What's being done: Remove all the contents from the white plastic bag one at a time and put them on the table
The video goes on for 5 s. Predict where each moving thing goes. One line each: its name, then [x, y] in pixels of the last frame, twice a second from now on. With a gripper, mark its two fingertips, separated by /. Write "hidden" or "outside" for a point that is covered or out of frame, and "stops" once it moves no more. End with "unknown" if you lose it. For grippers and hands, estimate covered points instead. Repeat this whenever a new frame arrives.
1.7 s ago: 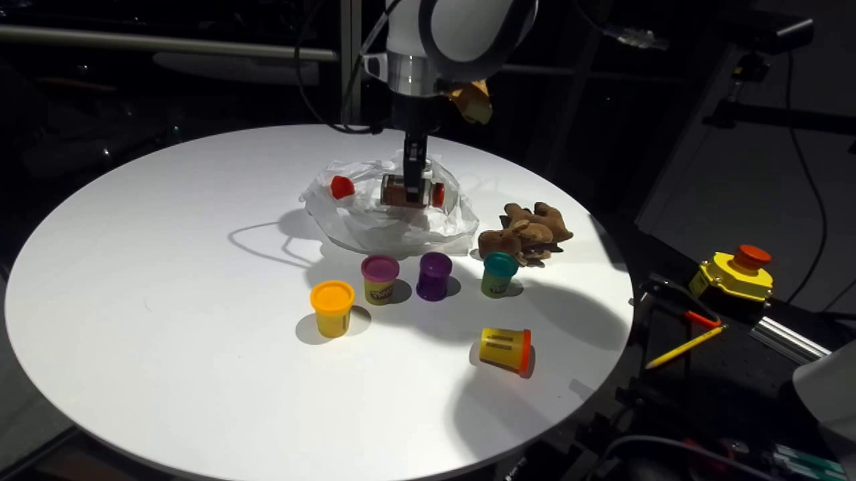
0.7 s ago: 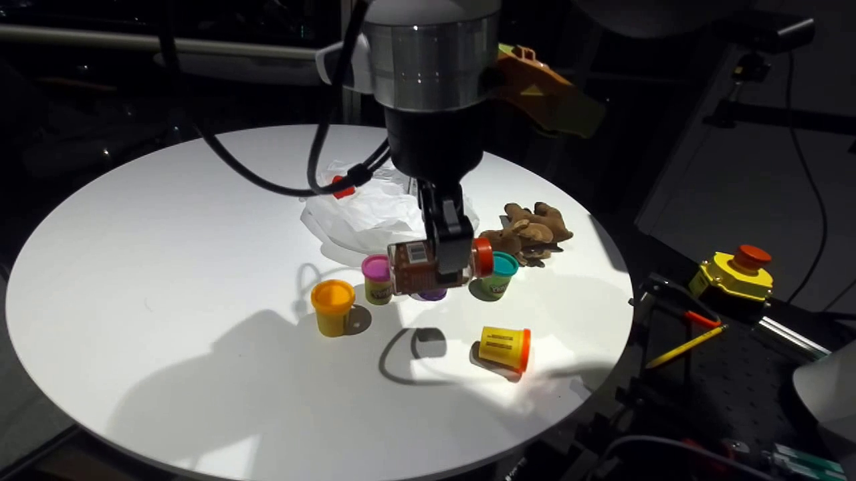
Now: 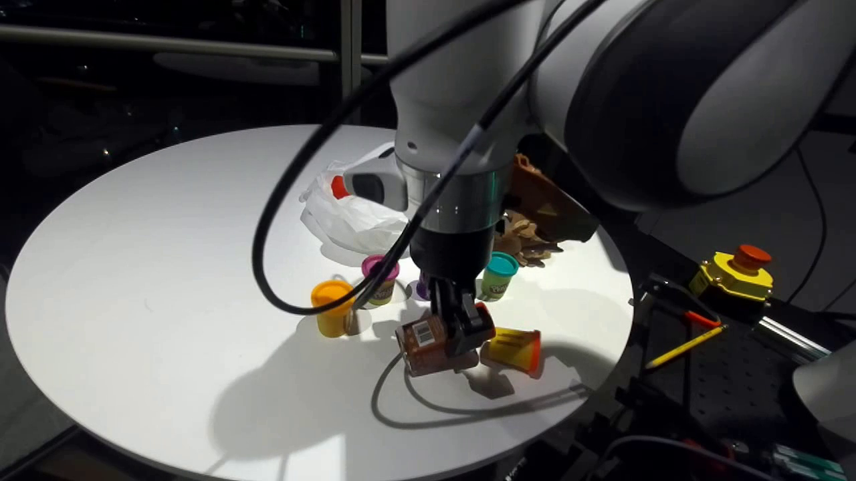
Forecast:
spice bottle with red cap: [445, 339] [433, 335] [425, 333] stops
red toy strawberry: [342, 187] [342, 187] [342, 187] [342, 187] [342, 187] [342, 187] [342, 187] [342, 187] [335, 176] [355, 145] [437, 153]
gripper: [439, 319]/[453, 349] [422, 319]/[438, 349] [397, 235]/[418, 286] [419, 139]/[416, 173] [403, 159]/[389, 186] [371, 167]/[350, 189] [353, 174]/[332, 192] [348, 179]/[336, 188] [344, 170]/[331, 179] [351, 133]/[338, 145] [445, 135]/[432, 147]

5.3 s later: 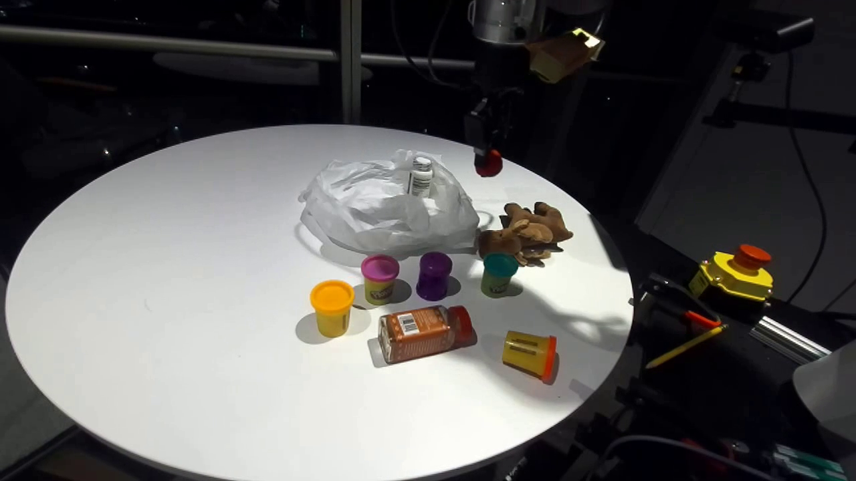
red toy strawberry: [488, 163] [504, 184] [494, 197] stops
small white bottle: [421, 176] [421, 176] [421, 176] [421, 176] [421, 176] [421, 176] [421, 176] [419, 177] [415, 178] [412, 165] [410, 123]
gripper: [495, 154]/[482, 165] [513, 178]/[501, 187] [500, 189]/[487, 198] [484, 142]/[458, 161] [436, 144]/[410, 162] [440, 161]/[409, 175] [435, 172]/[399, 183] [436, 165]/[398, 173] [429, 166]/[399, 171] [418, 172]/[397, 175] [396, 135]/[372, 138]

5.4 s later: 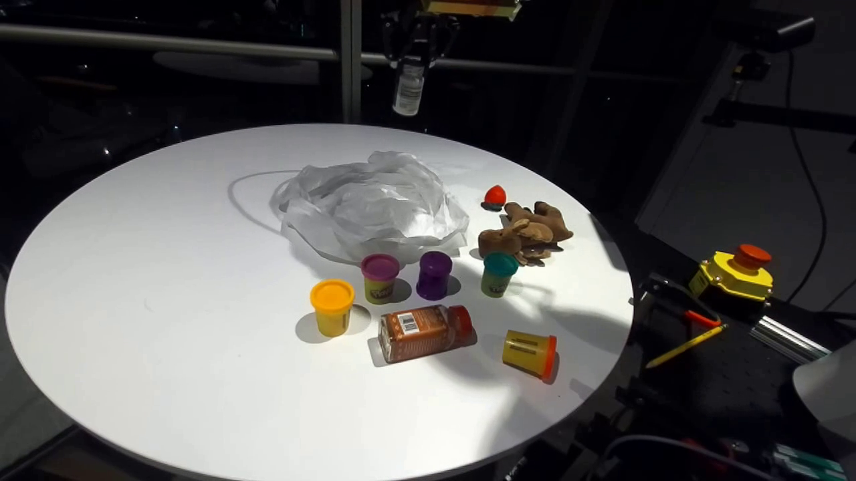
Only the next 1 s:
small white bottle: [409, 90] [437, 131] [465, 172]
gripper: [419, 78]/[396, 79] [462, 113]/[442, 116] [475, 161]/[455, 163]

